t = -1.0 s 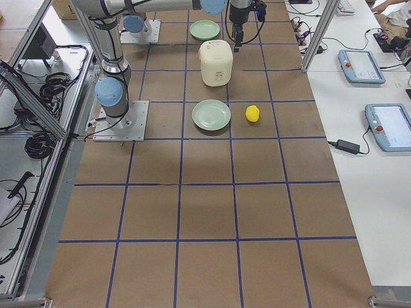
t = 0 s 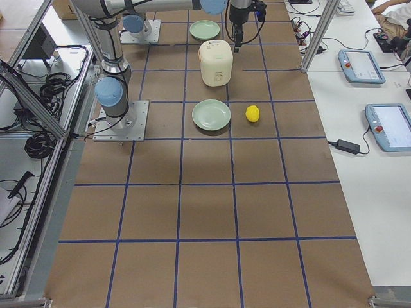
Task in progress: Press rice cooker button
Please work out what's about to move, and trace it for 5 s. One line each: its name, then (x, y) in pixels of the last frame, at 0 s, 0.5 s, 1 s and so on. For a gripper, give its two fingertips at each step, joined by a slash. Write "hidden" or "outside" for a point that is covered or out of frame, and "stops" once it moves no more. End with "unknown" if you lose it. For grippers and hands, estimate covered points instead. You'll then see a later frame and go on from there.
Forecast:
robot gripper: (236, 51)/(237, 53) (234, 49)/(235, 50) (232, 46)/(233, 48) (230, 45)/(231, 46) (228, 48)/(229, 49) (225, 52)/(226, 53) (223, 55)/(224, 56) stops

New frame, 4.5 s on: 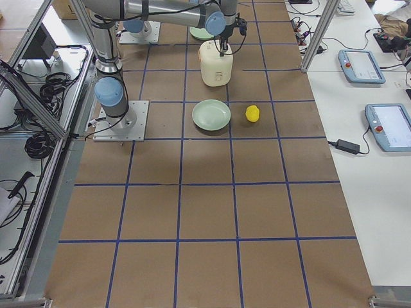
cream rice cooker: (216, 63) (216, 63) (216, 63) (215, 58) (215, 53) stops
robot gripper: (221, 55)/(222, 56) (221, 55)/(222, 57) (221, 56)/(222, 57) (227, 56)/(229, 57) (234, 56)/(235, 58) stops

